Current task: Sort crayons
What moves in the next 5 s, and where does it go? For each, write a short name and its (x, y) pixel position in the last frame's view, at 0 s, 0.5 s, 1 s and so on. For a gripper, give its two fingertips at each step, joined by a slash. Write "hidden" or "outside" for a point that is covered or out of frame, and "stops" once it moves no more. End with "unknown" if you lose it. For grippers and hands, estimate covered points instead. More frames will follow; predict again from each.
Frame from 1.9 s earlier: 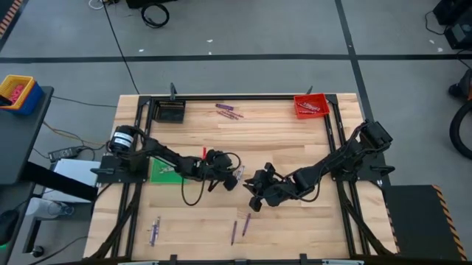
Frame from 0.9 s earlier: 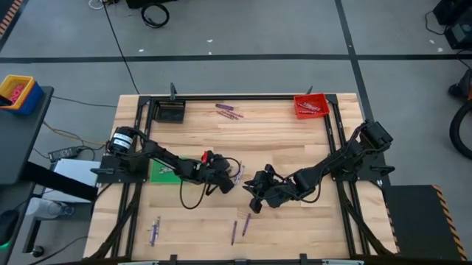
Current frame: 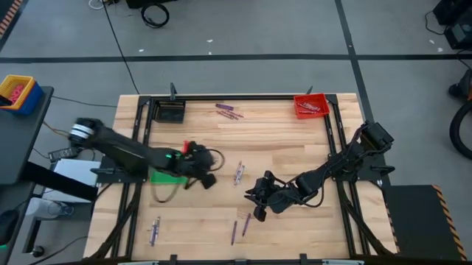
white crayon: (240, 174) (240, 174) (240, 174) (240, 174) (240, 174) (240, 174) (240, 174) (241, 177) (242, 181) (243, 184) (243, 208)
robot's left gripper: (213, 161)/(214, 162) (168, 161)/(168, 162) (169, 165)/(169, 166) (186, 167)/(188, 173) (226, 184)/(227, 190) (234, 188)/(236, 193) (234, 185)/(238, 190) (235, 176)/(239, 181) (234, 177)/(235, 180) (233, 180)/(233, 181) (228, 185)/(228, 186)
robot's right gripper: (245, 197)/(246, 193) (244, 199)/(245, 196) (243, 201)/(244, 197) (244, 201)/(245, 197) (262, 190)/(264, 187) stops

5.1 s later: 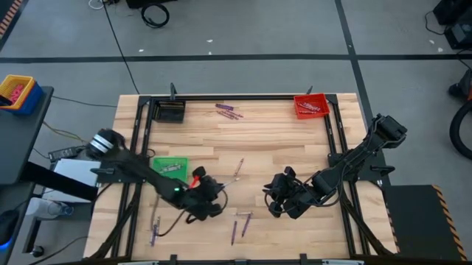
white crayon: (231, 182) (176, 164) hidden (170, 169) (170, 169) (170, 169) (170, 169) (170, 169) hidden hidden hidden
robot's left gripper: (224, 186)/(224, 187) (167, 167)/(168, 168) (165, 168)/(166, 169) (186, 180)/(189, 187) (236, 212)/(236, 221) (245, 213)/(246, 221) (245, 211)/(246, 218) (239, 207)/(239, 207) (188, 168)/(188, 169) (168, 163)/(169, 164) (169, 165)/(170, 169)

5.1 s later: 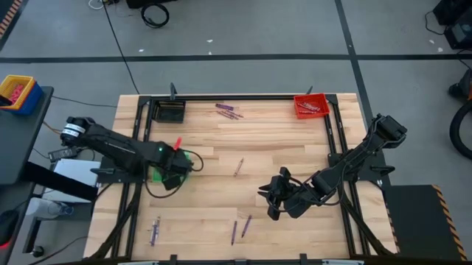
white crayon: (158, 227) (158, 227) (158, 227) hidden hidden hidden hidden hidden hidden hidden (172, 169)
robot's left gripper: (167, 165)/(169, 170) (164, 202)/(168, 207) (159, 219)/(164, 222) (152, 220)/(158, 223) (159, 222)/(163, 224) (168, 218)/(169, 219) (176, 180)/(177, 181) (173, 166)/(173, 167) (172, 169)/(177, 176) (160, 203)/(167, 209) (142, 223)/(149, 228)
robot's right gripper: (258, 193)/(259, 189) (259, 198)/(260, 194) (248, 187)/(248, 183) (242, 180)/(242, 176) (242, 183)/(242, 179) stops

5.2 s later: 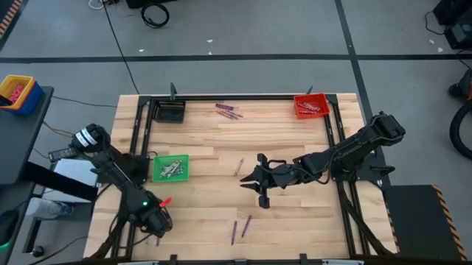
white crayon: (146, 233) (146, 233) (146, 233) (146, 233) hidden hidden hidden hidden hidden hidden (169, 170)
purple crayon: (159, 236) (159, 236) (159, 236) (159, 236) (159, 236) (159, 236) (163, 236) (170, 237) (177, 239) (183, 241) hidden
robot's left gripper: (138, 227)/(146, 231) (139, 229)/(146, 234) (145, 229)/(153, 233) (141, 229)/(148, 234) (148, 234)/(153, 237) (153, 234)/(154, 235) (159, 219)/(160, 220) (178, 168)/(180, 169) (177, 167)/(178, 169) (174, 160)/(179, 168) (198, 220)/(202, 229)

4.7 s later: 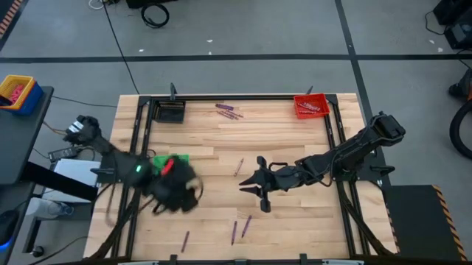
purple crayon: (185, 241) hidden hidden hidden hidden hidden hidden hidden hidden (250, 197) (231, 203)
robot's left gripper: (197, 176)/(201, 185) (196, 239)/(200, 247) (197, 237)/(202, 243) (198, 238)/(202, 246) (192, 239)/(187, 247) (197, 238)/(192, 246) (194, 239)/(190, 244) (214, 235)/(213, 236) (252, 198)/(252, 198) (245, 196)/(246, 200) (224, 187)/(224, 197)
robot's right gripper: (240, 189)/(240, 185) (239, 192)/(239, 188) (239, 192)/(239, 188) (239, 192)/(239, 187) (239, 191)/(239, 187) (239, 191)/(239, 187) (239, 191)/(239, 187) (239, 192)/(239, 188) (263, 214)/(262, 209) (260, 211)/(259, 206) (237, 208)/(236, 201)

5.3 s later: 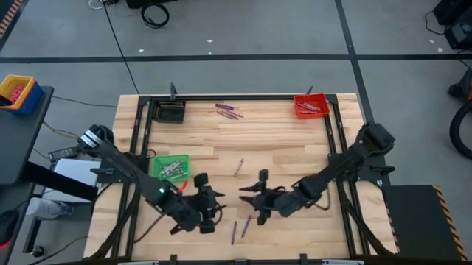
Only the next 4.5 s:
purple crayon: (220, 207) (250, 197) (249, 197) (244, 187) (240, 179) hidden hidden hidden hidden hidden
robot's left gripper: (225, 196)/(227, 205) (252, 195)/(253, 204) (252, 195)/(253, 202) (250, 195)/(250, 195) (235, 168)/(235, 169) (183, 118)/(184, 119) (166, 105)/(167, 105) (173, 110)/(174, 111) (175, 112)/(177, 112) (197, 104)/(201, 106)
robot's right gripper: (239, 198)/(239, 191) (264, 194)/(265, 186) (262, 198)/(263, 190) (262, 200)/(263, 193) (267, 205)/(267, 197) (259, 177)/(260, 171) (252, 170)/(254, 164) (244, 160)/(246, 153) (243, 151)/(245, 145) (247, 144)/(249, 138)

